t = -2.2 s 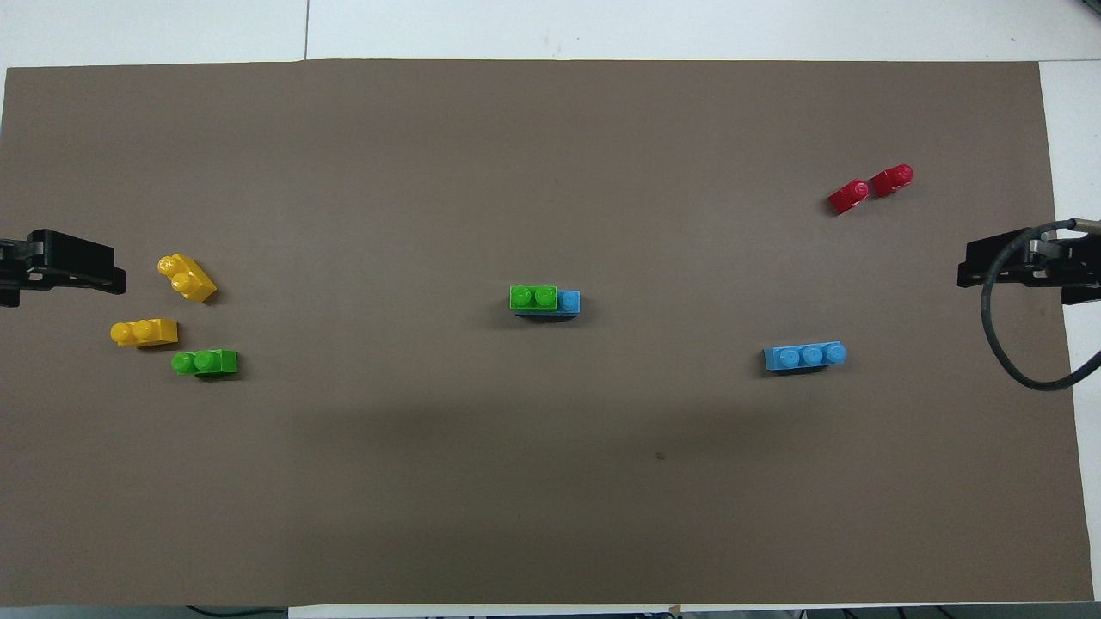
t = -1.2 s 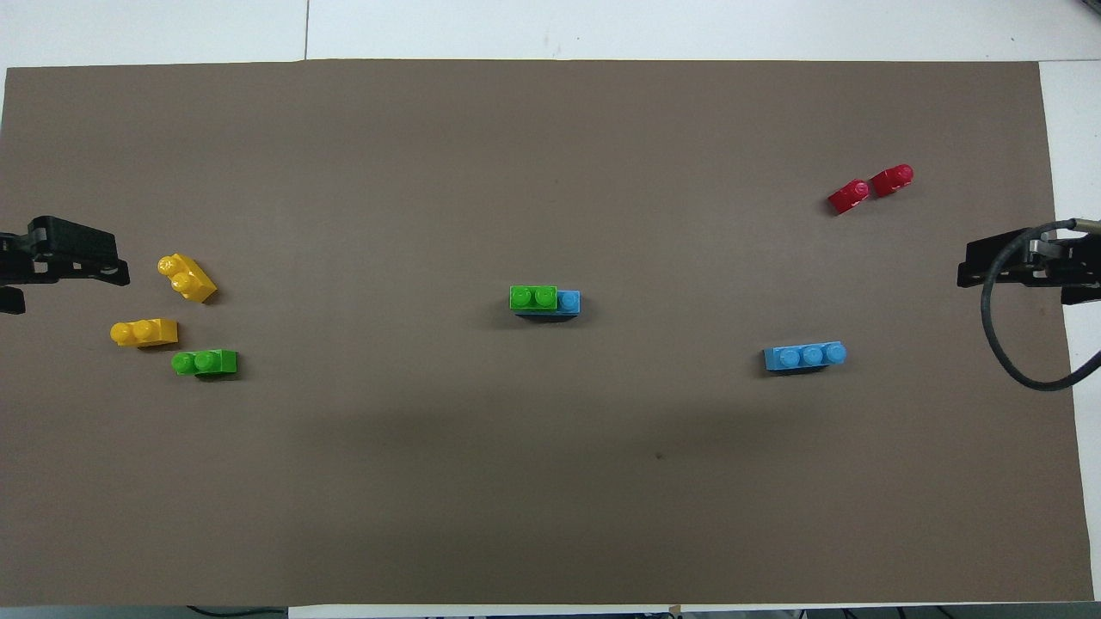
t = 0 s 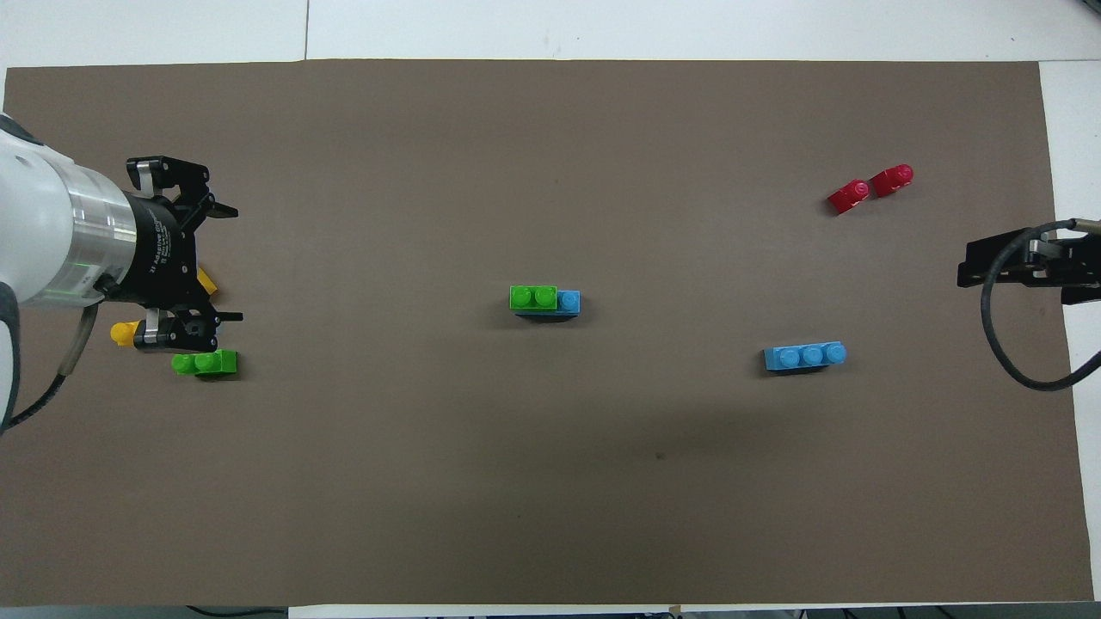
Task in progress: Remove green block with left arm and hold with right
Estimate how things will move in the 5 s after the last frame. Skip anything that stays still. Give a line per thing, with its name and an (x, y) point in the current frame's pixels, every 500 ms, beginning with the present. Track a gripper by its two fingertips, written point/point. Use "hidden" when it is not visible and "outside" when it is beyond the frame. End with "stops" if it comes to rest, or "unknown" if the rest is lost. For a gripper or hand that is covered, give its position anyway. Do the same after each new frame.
robot's left gripper: (224, 215)/(230, 310) (285, 234)/(294, 326) (413, 253)/(424, 333) (481, 260)/(494, 331) (499, 264)/(511, 330) (510, 250)/(521, 315) (509, 254)/(520, 316) (512, 264)/(523, 325) stops
robot's right gripper: (1065, 291)/(966, 275) (1073, 296)/(975, 278) outside/(1007, 276) outside/(1021, 268) (951, 338)/(915, 257) (810, 342)/(791, 268) (727, 337)/(718, 267) (671, 321)/(668, 254) (648, 316)/(649, 253) (625, 317)/(627, 256) (598, 325)/(600, 265)

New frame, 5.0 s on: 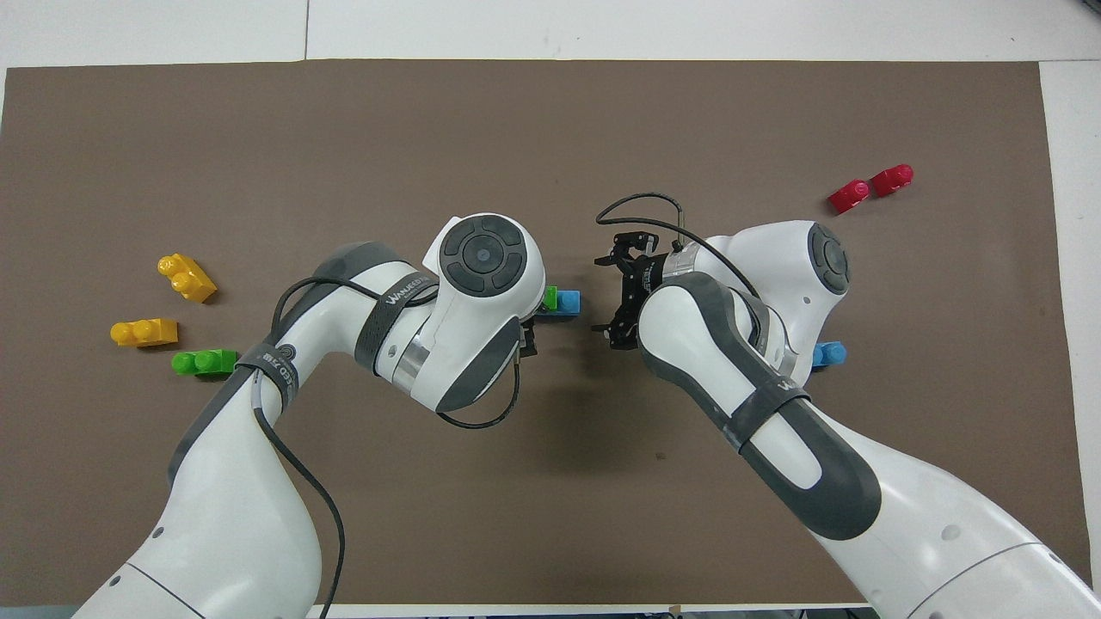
green two-stud block: (533, 299) (533, 299) (533, 299) (533, 300) (533, 302) (535, 301) (536, 295) (525, 292) (466, 290) (351, 287) (269, 297)
long blue block: (545, 304) (545, 304) (545, 304) (545, 305) (544, 306) (545, 304) (546, 299) (544, 296) (564, 291) (635, 279) (730, 272)
robot's left gripper: (510, 269)/(523, 329) (510, 269)/(524, 329) (510, 267)/(524, 327) (510, 266)/(524, 326) (510, 263)/(524, 323) (510, 269)/(518, 320) (516, 283)/(519, 306) (507, 274)/(511, 299) (456, 283)/(457, 311) (322, 264)/(315, 289) (238, 275)/(228, 297)
robot's right gripper: (598, 325)/(600, 265) (586, 332)/(589, 272) (569, 336)/(574, 277) (566, 331)/(570, 284) (564, 318)/(565, 296) (564, 318)/(565, 296) (566, 312)/(567, 290) (563, 306)/(564, 284) (566, 307)/(567, 285) (669, 281)/(665, 259) (741, 281)/(737, 259)

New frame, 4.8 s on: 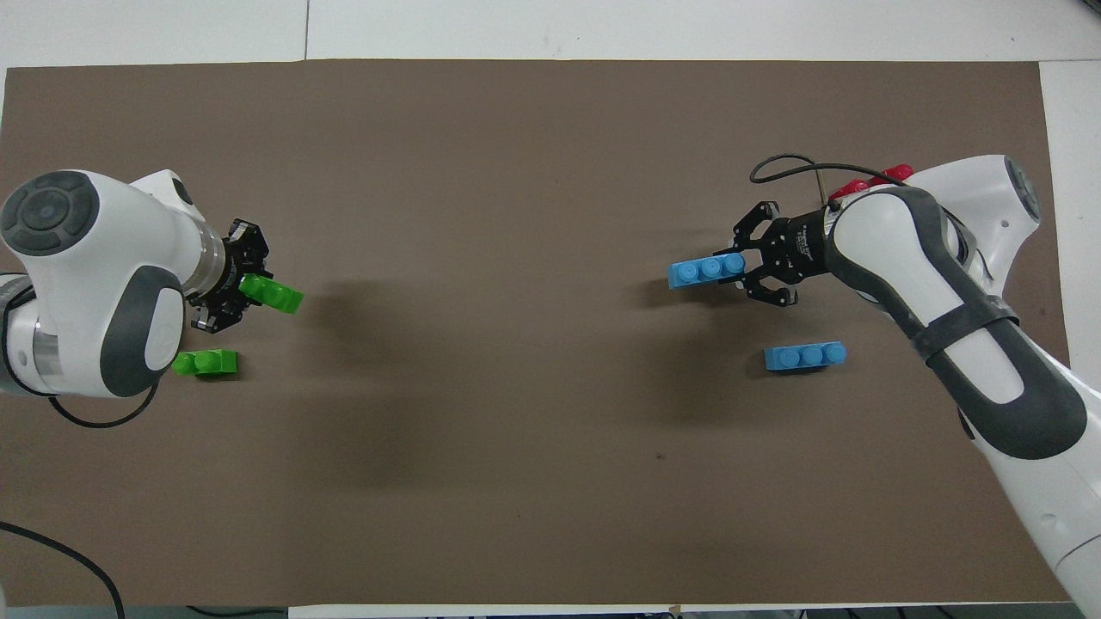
long blue block: (707, 270) (766, 276) (787, 283) (785, 285) stops
robot's left gripper: (259, 273)/(249, 296) (249, 276)/(237, 297) (265, 281)/(252, 300) (270, 278)/(252, 300) (271, 252)/(231, 298) (234, 220)/(176, 259) (178, 240)/(97, 262) (108, 272)/(6, 290) (104, 281)/outside (92, 267)/outside (99, 266)/(0, 277)
robot's right gripper: (724, 279)/(719, 257) (779, 285)/(774, 263) (800, 290)/(795, 268) (799, 292)/(795, 271) (795, 294)/(790, 273) (795, 298)/(787, 262) (802, 298)/(787, 237) (859, 299)/(828, 235) (968, 293)/(905, 232) (1051, 287)/(955, 266) (1079, 291)/(975, 282)

